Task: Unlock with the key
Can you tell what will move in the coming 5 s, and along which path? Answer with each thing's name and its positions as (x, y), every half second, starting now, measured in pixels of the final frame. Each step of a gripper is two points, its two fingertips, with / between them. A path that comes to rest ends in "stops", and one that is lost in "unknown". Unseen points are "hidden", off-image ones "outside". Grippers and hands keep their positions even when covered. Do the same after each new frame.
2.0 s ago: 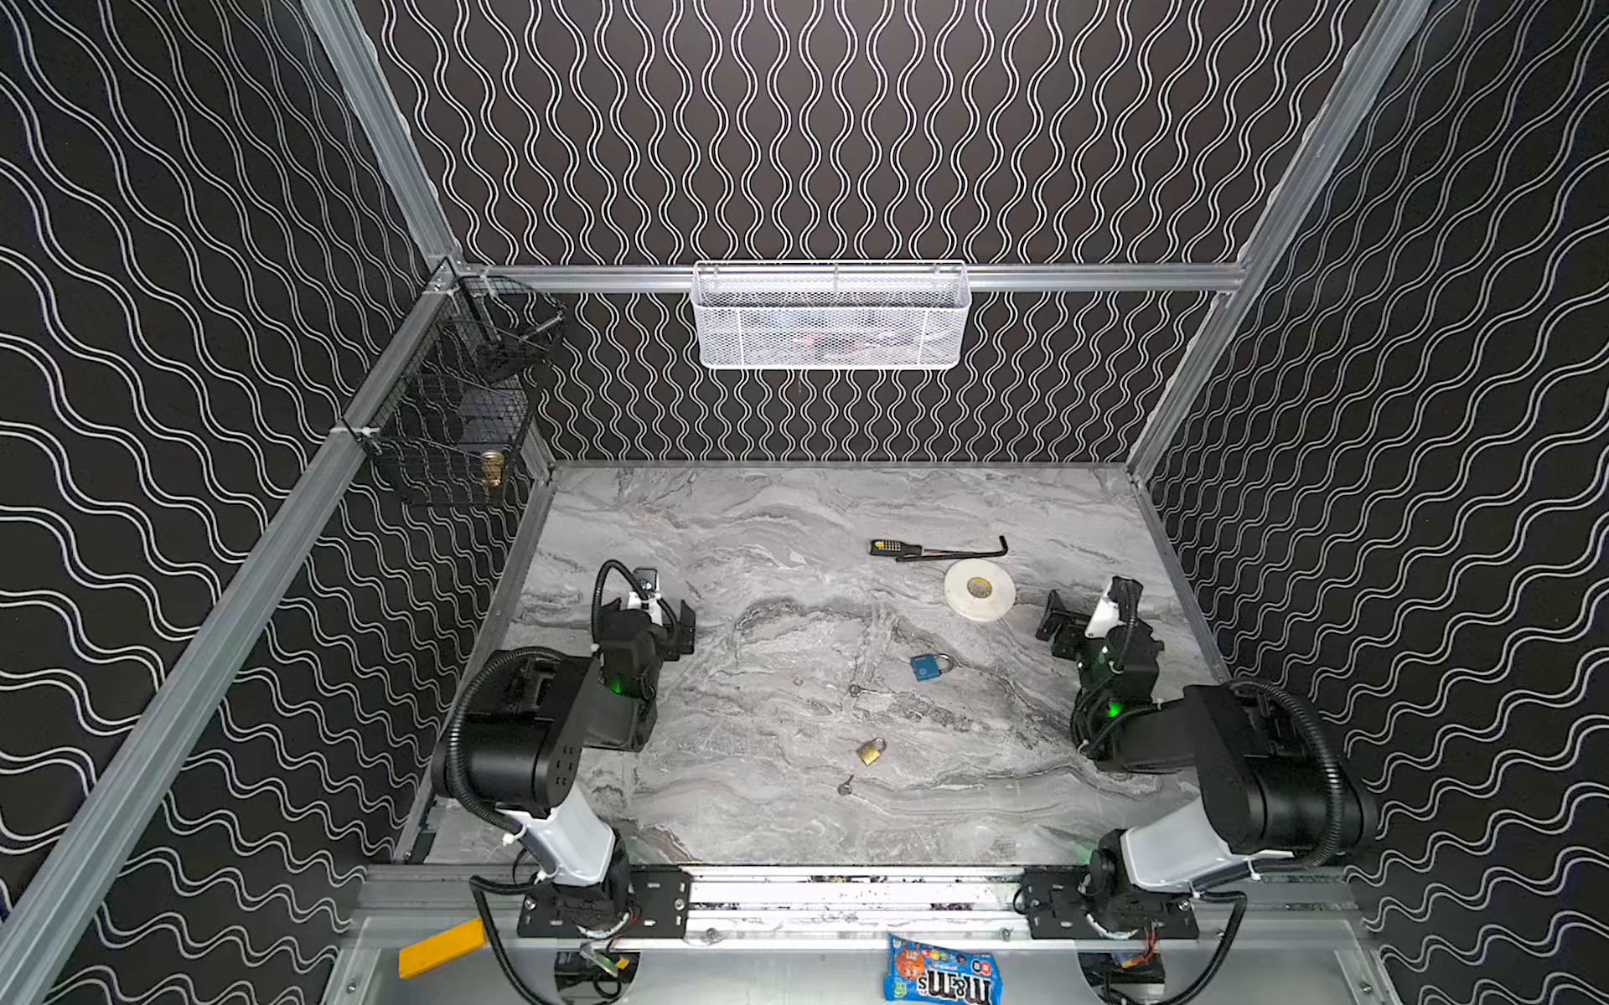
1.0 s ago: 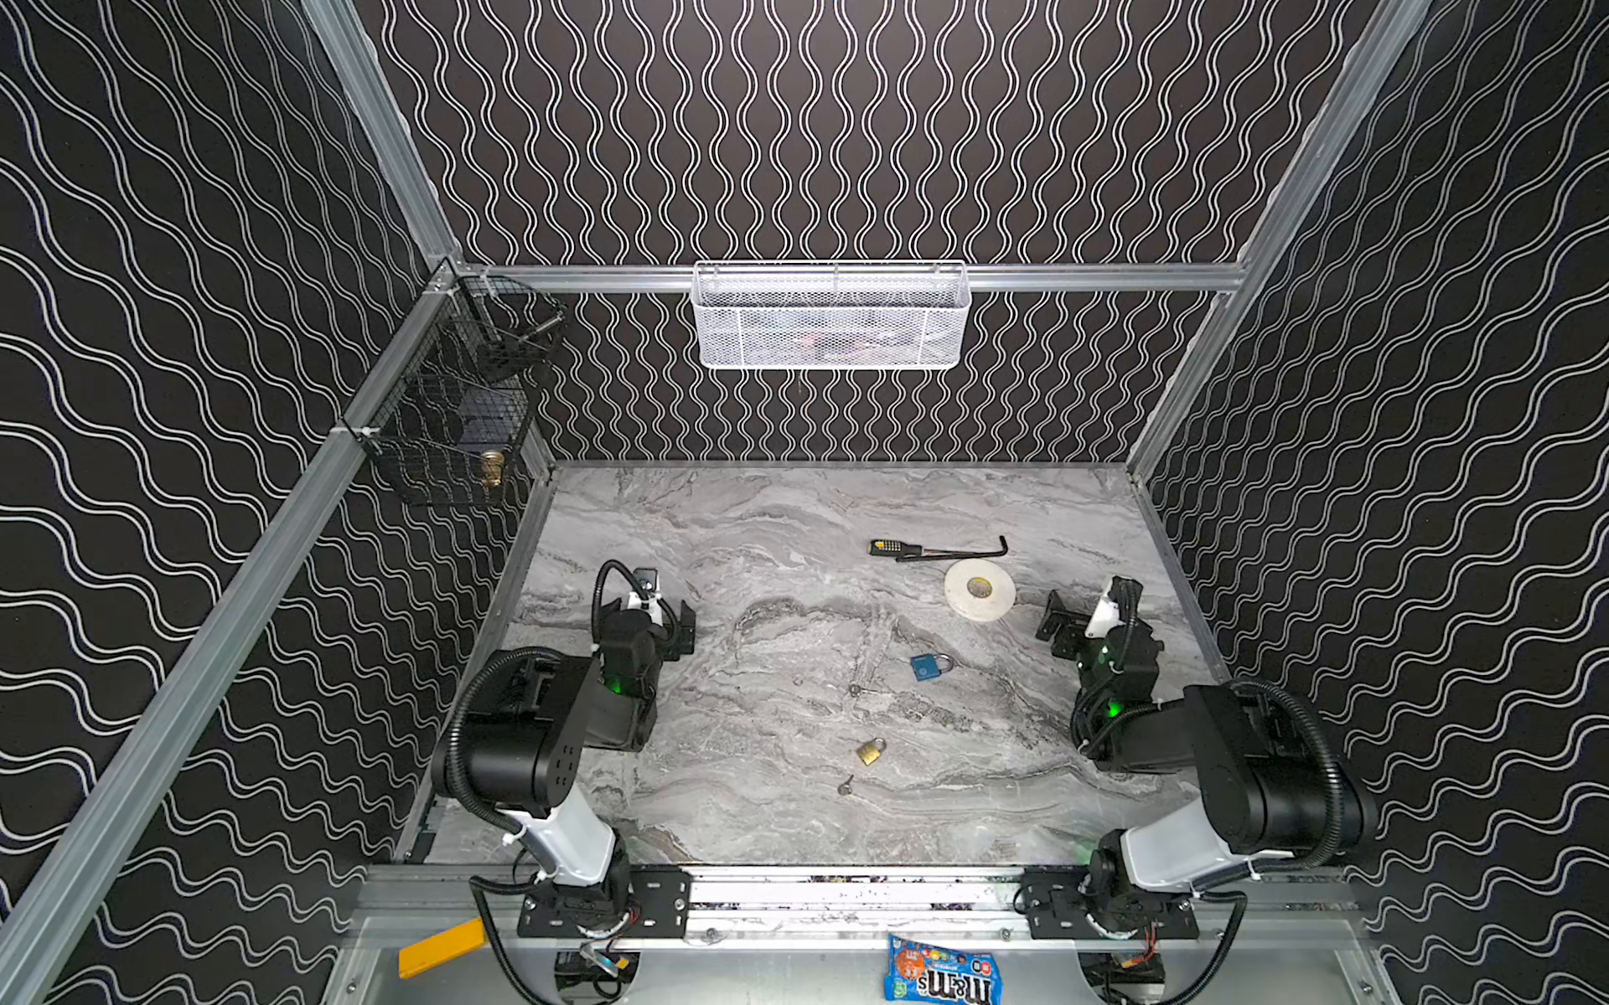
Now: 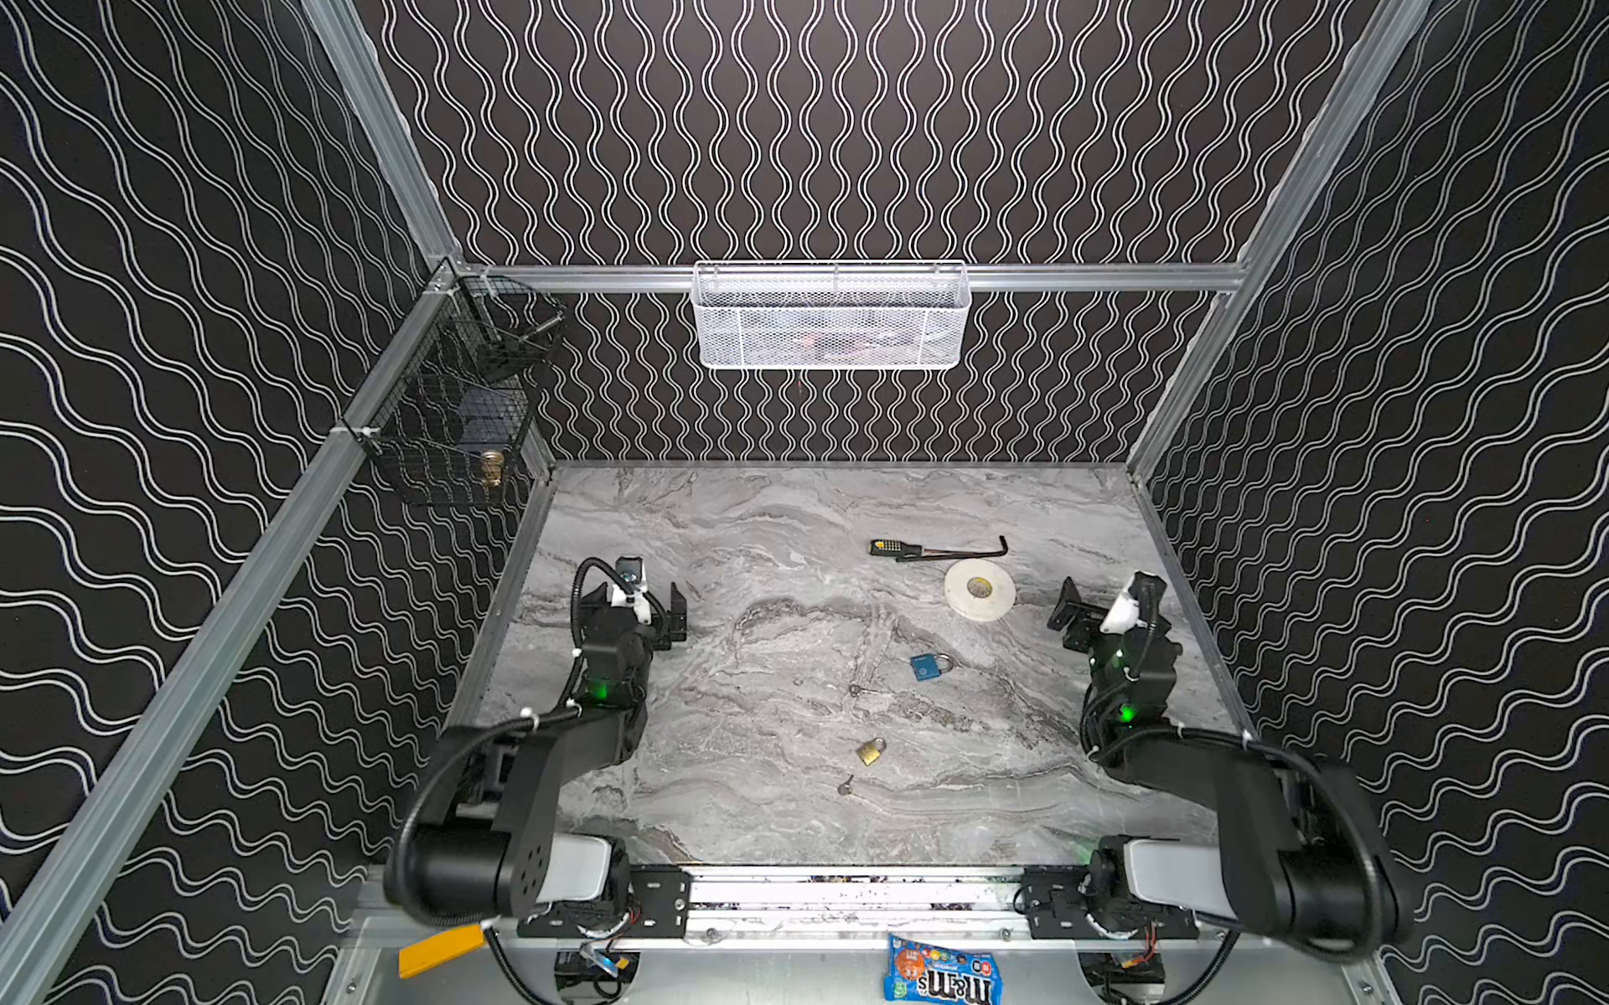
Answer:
left gripper: (623, 585)/(676, 585) (647, 594)/(690, 597) (670, 603)/(703, 609) (711, 623)/(734, 633) (763, 653)/(777, 667) (787, 669)/(797, 684) stops
right gripper: (1051, 623)/(1069, 580) (1032, 623)/(1050, 589) (1014, 623)/(1032, 598) (970, 636)/(988, 616) (899, 669)/(913, 647) (855, 696)/(860, 668) (846, 696)/(851, 669) (842, 698)/(847, 672) (840, 698)/(845, 676) stops

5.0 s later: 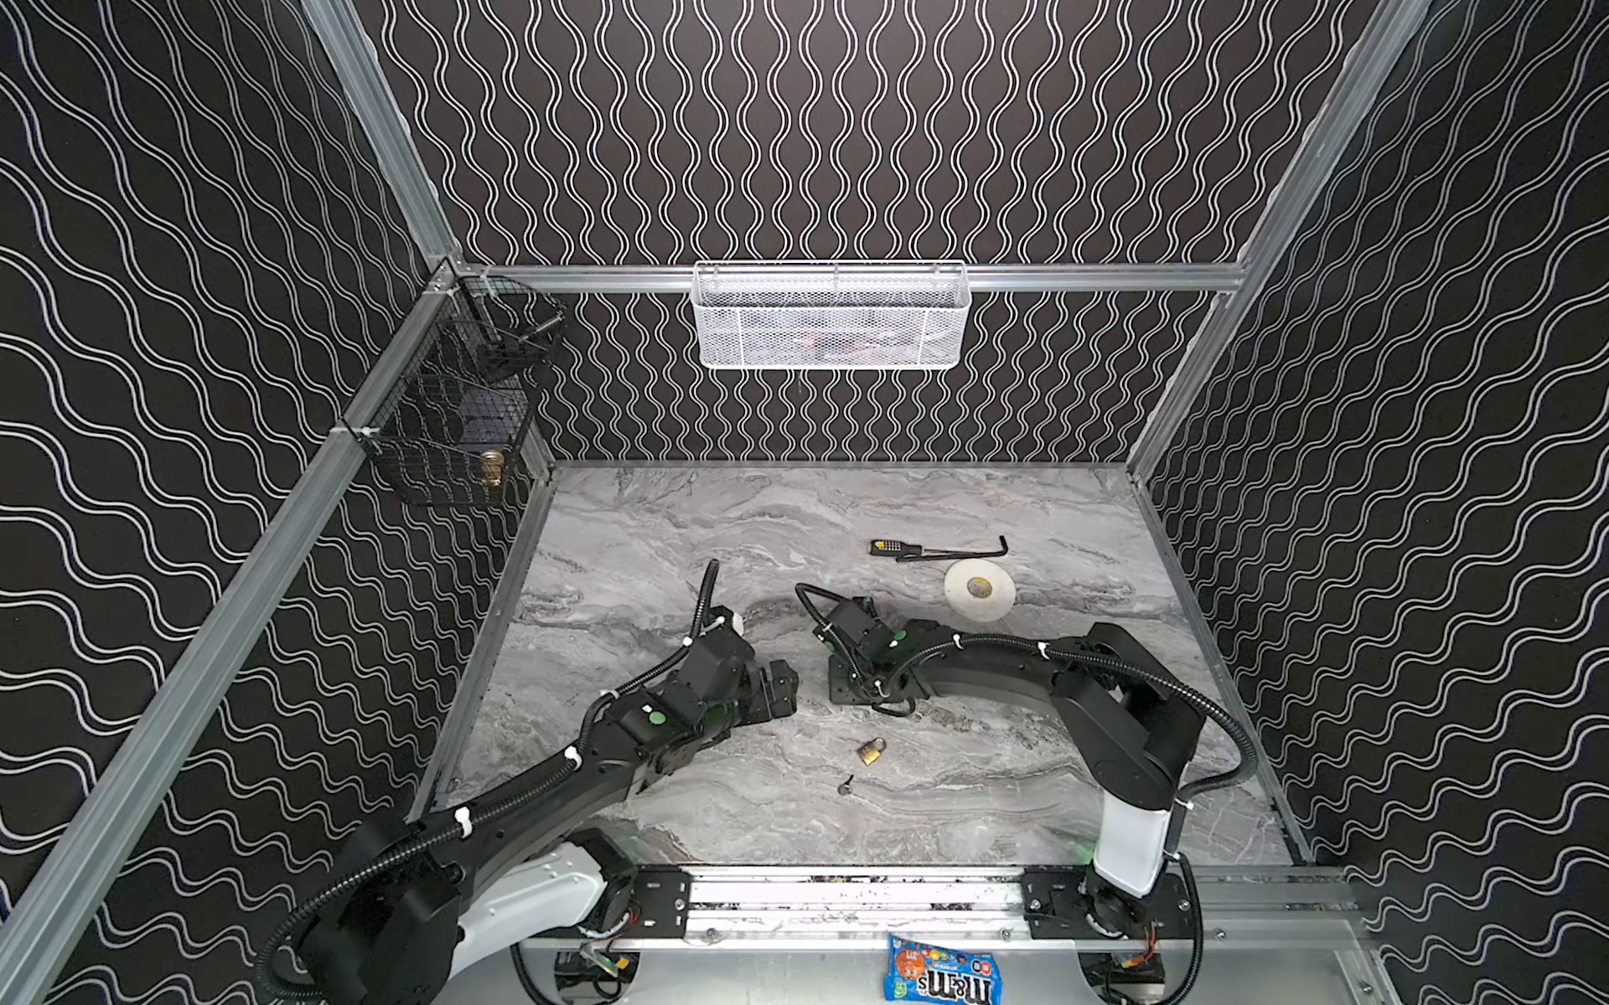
left gripper: (787, 668)/(797, 683) (794, 648)/(806, 663) (801, 637)/(818, 646) (817, 644)/(845, 669) (853, 648)/(878, 682) (876, 649)/(889, 665) (880, 656)/(885, 661) (877, 668)/(882, 673) stops
right gripper: (840, 693)/(842, 686) (840, 680)/(842, 673) (851, 659)/(853, 651) (861, 644)/(863, 636) (866, 639)/(868, 631) (870, 641)/(873, 633) (872, 641)/(875, 633) (882, 631)/(888, 618) (870, 661)/(880, 646) (863, 665)/(873, 650) (862, 668)/(870, 655)

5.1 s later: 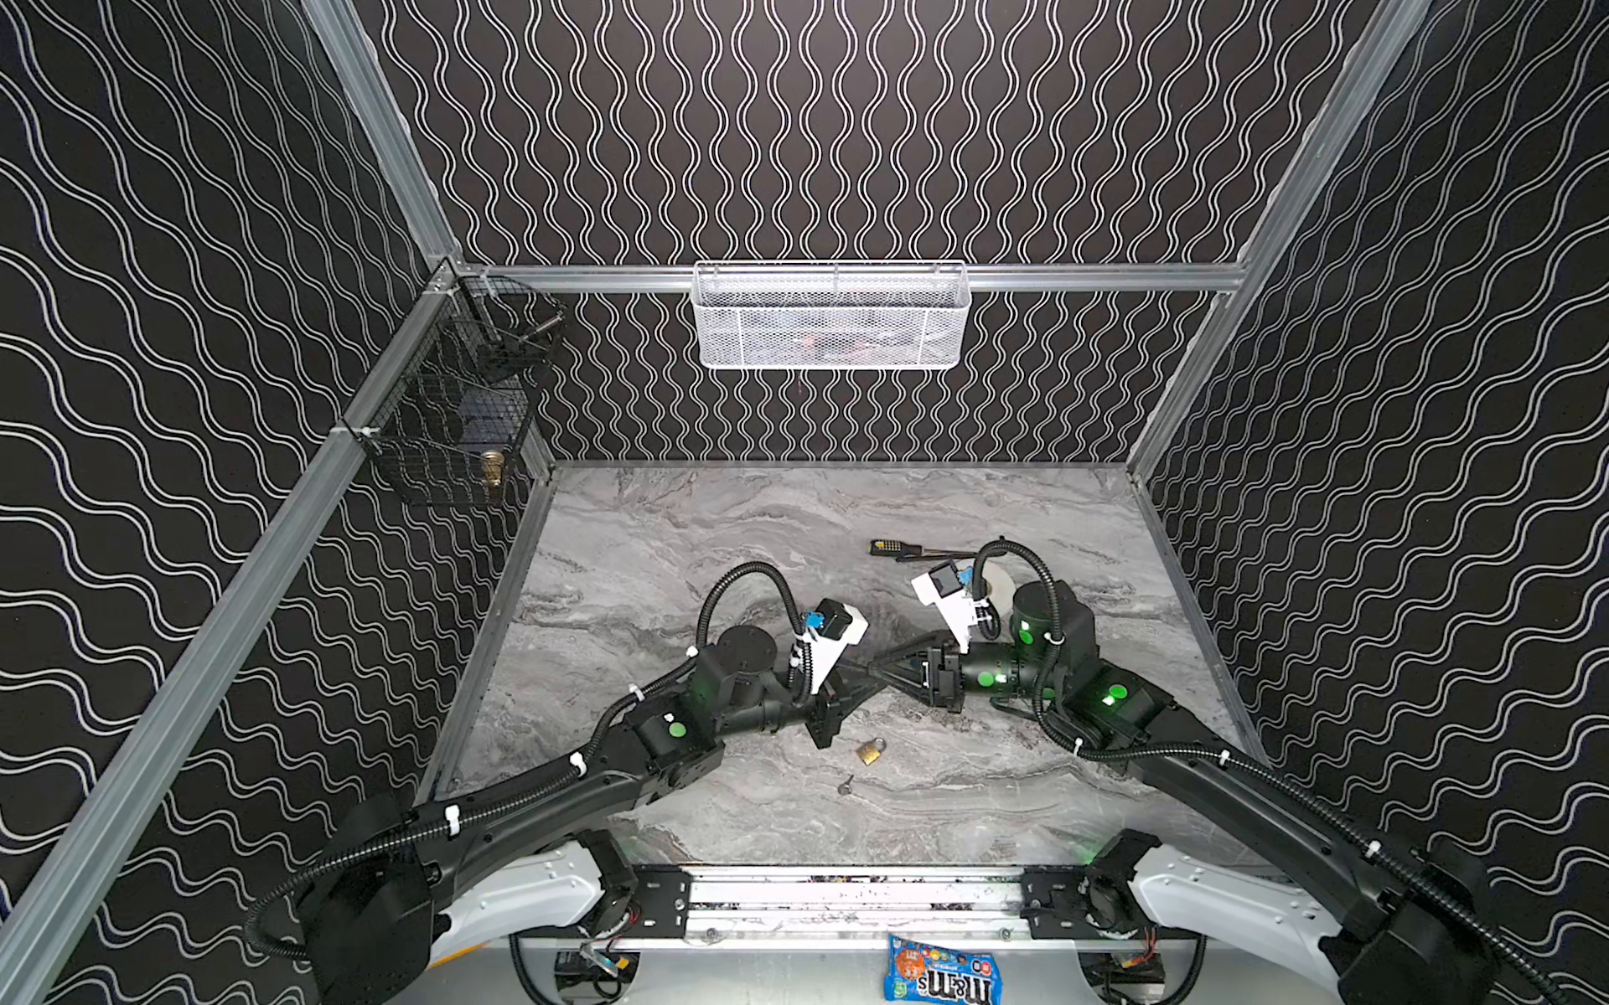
small silver key: hidden hidden hidden (873, 664) (878, 632) (867, 603) (862, 584) (862, 587) hidden hidden hidden
left gripper: (882, 673)/(888, 681) (883, 673)/(888, 681) (885, 671)/(892, 682) (878, 656)/(902, 685) (846, 635)/(878, 666) (829, 597)/(854, 597) (860, 590)/(865, 593) (858, 589)/(863, 594) (858, 612)/(863, 618) (856, 636)/(861, 643) (851, 637)/(856, 645)
right gripper: (862, 668)/(870, 656) (863, 665)/(867, 658) (865, 663)/(868, 658) (871, 656)/(873, 650) (876, 619)/(879, 612) (867, 588)/(872, 583) (864, 575)/(869, 568) (862, 578)/(869, 568) (879, 601)/(895, 586) (893, 632)/(917, 612) (879, 650)/(899, 626)

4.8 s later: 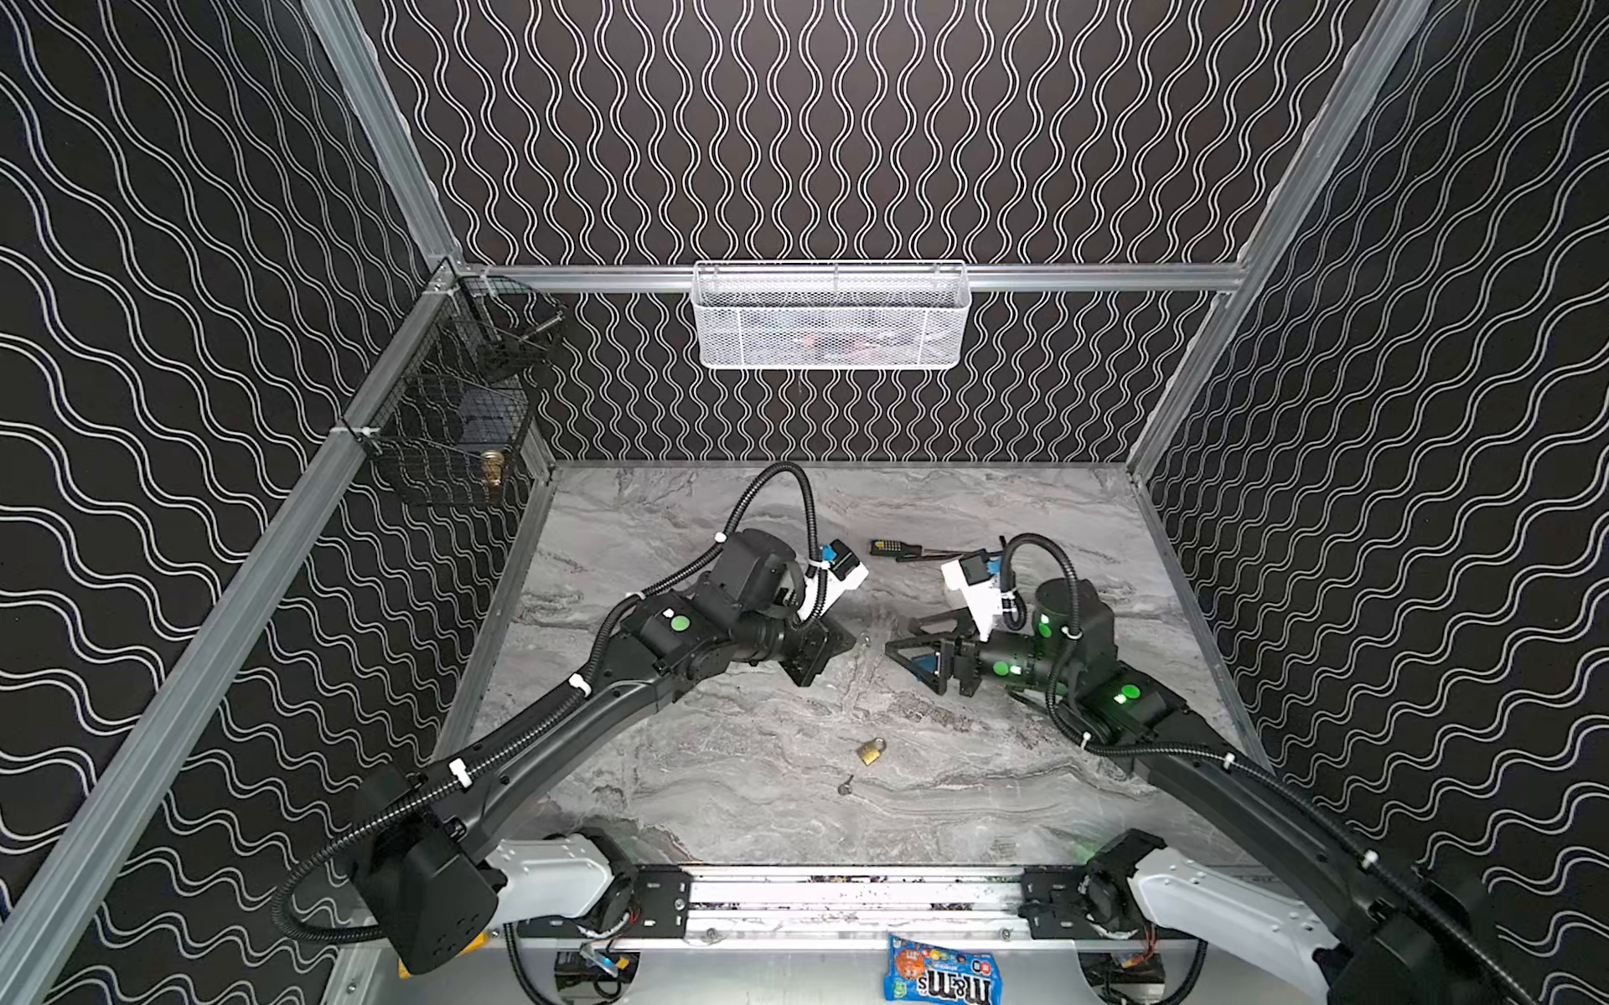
small silver key: hidden hidden hidden hidden hidden (865, 633) (859, 616) (853, 597) (863, 606) (871, 623) (868, 630)
left gripper: (850, 636)/(855, 643) (853, 639)/(858, 647) (855, 641)/(860, 648) (853, 639)/(860, 649) (847, 624)/(862, 647) (868, 593)/(879, 601) (865, 583)/(876, 591) (860, 576)/(873, 583) (865, 577)/(874, 585) (871, 589)/(877, 596) (882, 591)/(889, 598)
right gripper: (885, 648)/(908, 623) (871, 652)/(887, 630) (864, 653)/(873, 637) (860, 651)/(864, 644) (858, 652)/(861, 647) (867, 641)/(869, 636) (861, 627)/(865, 622) (855, 612)/(860, 607) (863, 611)/(870, 600) (873, 623)/(880, 609) (870, 633)/(875, 622)

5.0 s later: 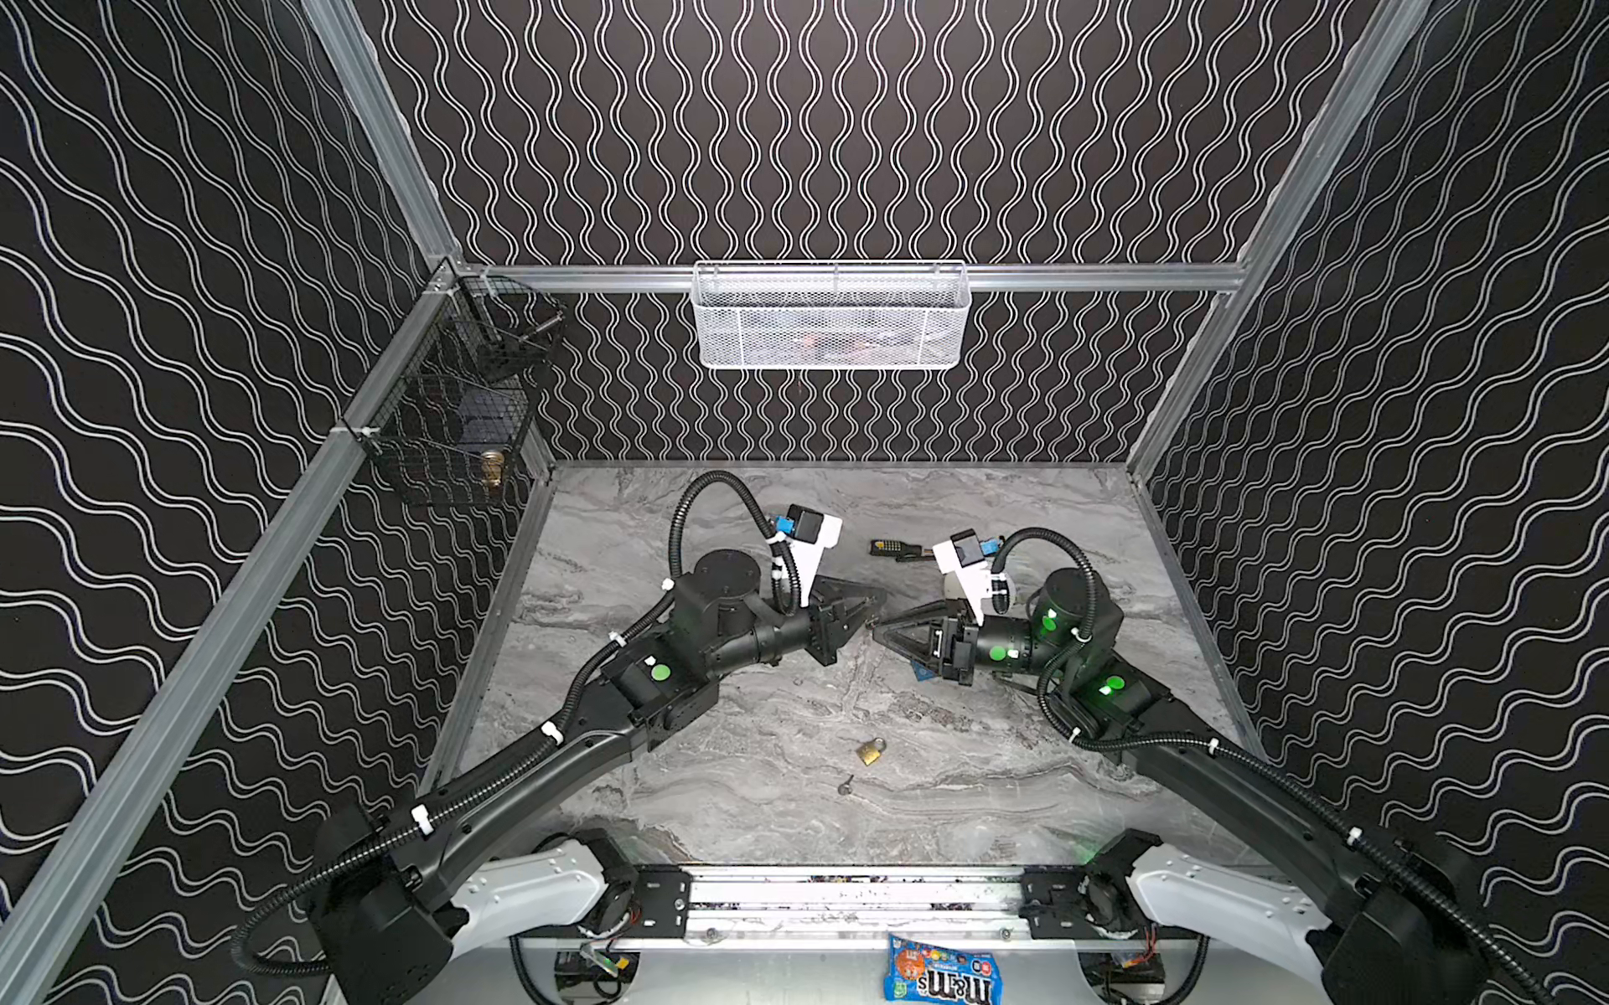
small silver key: (867, 631) (867, 631) (869, 629) (904, 633) (941, 663) (962, 686) stops
left gripper: (882, 590)/(890, 598) (886, 589)/(894, 596) (892, 588)/(901, 595) (887, 586)/(896, 595) (912, 616)/(912, 636) (945, 644)/(935, 674) (949, 653)/(933, 681) (954, 662)/(931, 688) (927, 675)/(909, 691) (900, 682)/(888, 691) (887, 685)/(875, 691)
right gripper: (870, 633)/(875, 623) (870, 631)/(873, 625) (872, 631)/(874, 626) (907, 636)/(909, 631) (944, 664)/(946, 659) (965, 686)/(967, 681) stops

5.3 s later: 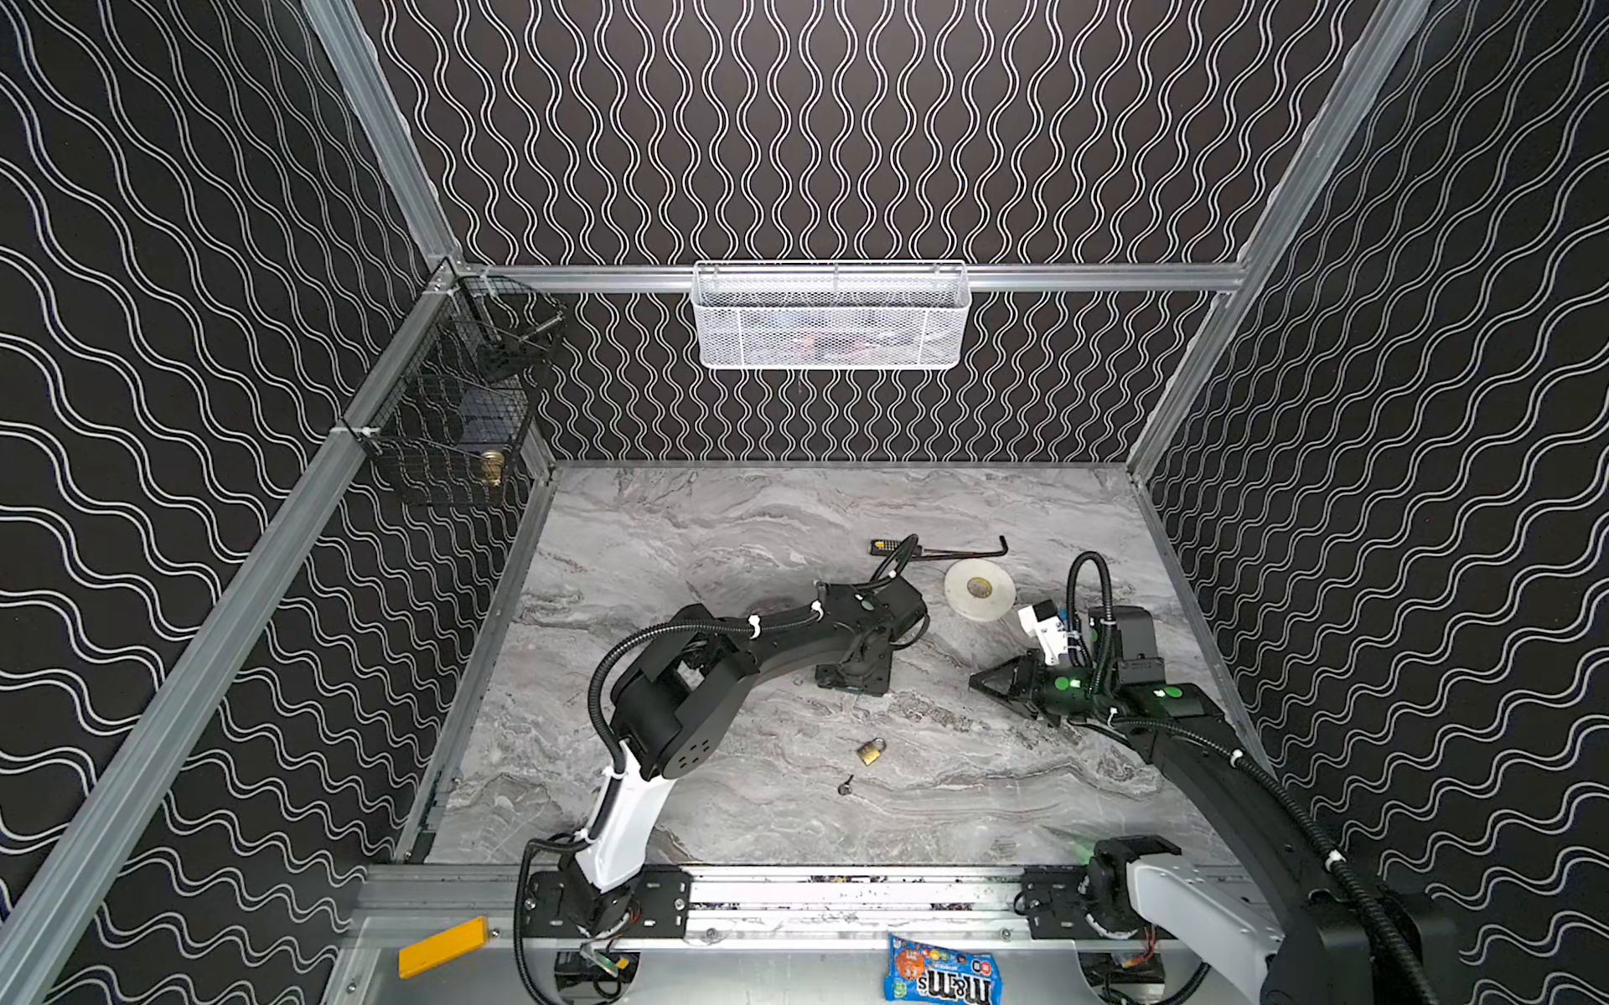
small silver key: (965, 681) (955, 684) (931, 699) (866, 728) (811, 737) (797, 721) hidden hidden hidden hidden hidden
left gripper: (880, 686)/(867, 691) (871, 687)/(859, 692) (858, 684)/(846, 690) (836, 677)/(827, 686) (820, 676)/(812, 686) (811, 678)/(804, 688) stops
right gripper: (968, 683)/(970, 678) (959, 685)/(962, 680) (936, 699)/(938, 694) (870, 728)/(873, 723) (814, 737)/(816, 732) (798, 719)/(800, 714) (793, 709)/(796, 704) (800, 701)/(802, 696) (801, 698)/(804, 693) stops

